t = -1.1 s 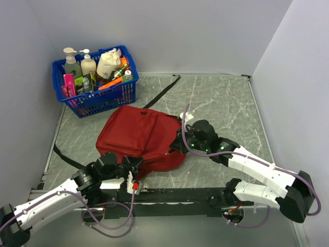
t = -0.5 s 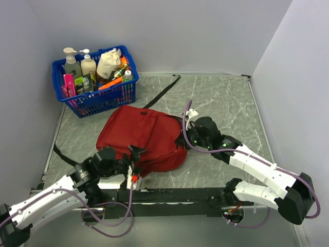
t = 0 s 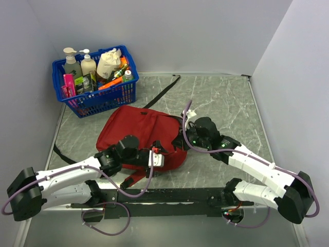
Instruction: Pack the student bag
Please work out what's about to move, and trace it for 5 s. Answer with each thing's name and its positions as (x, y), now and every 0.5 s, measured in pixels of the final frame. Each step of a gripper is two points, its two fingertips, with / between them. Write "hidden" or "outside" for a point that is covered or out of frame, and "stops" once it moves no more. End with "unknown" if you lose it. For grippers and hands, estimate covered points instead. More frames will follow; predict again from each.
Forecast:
red backpack: (141, 139) (141, 139) (141, 140) (143, 141) (145, 142) (159, 143) (159, 144) (159, 144) (159, 144) (160, 145) (160, 147)
robot's left gripper: (168, 154)/(167, 173) (168, 151)/(171, 166) (171, 163)/(171, 163) (173, 171)/(173, 171) (174, 172)/(174, 172) (176, 177)/(175, 178) (184, 155)/(184, 176) (203, 148)/(211, 166) (197, 156)/(199, 159) (197, 168)/(197, 168) (195, 167)/(194, 174)
robot's right gripper: (172, 142)/(172, 142) (172, 144)/(172, 144) (172, 146)/(172, 146) (184, 131)/(184, 131) (189, 112)/(189, 112) (208, 118)/(208, 118) (202, 132)/(202, 132) (202, 132)/(202, 132) (203, 131)/(203, 131) (202, 129)/(202, 129) (189, 125)/(189, 125)

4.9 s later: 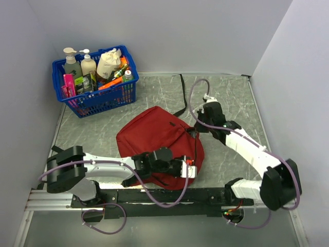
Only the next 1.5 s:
red backpack: (160, 147) (159, 148) (162, 143) (165, 138)
robot's left gripper: (196, 167)/(195, 173) (192, 173)/(192, 174) (191, 171)/(191, 171) (202, 113)/(205, 135)
robot's right gripper: (195, 125)/(195, 125) (184, 127)/(184, 127) (186, 121)/(186, 121) (198, 90)/(201, 91)

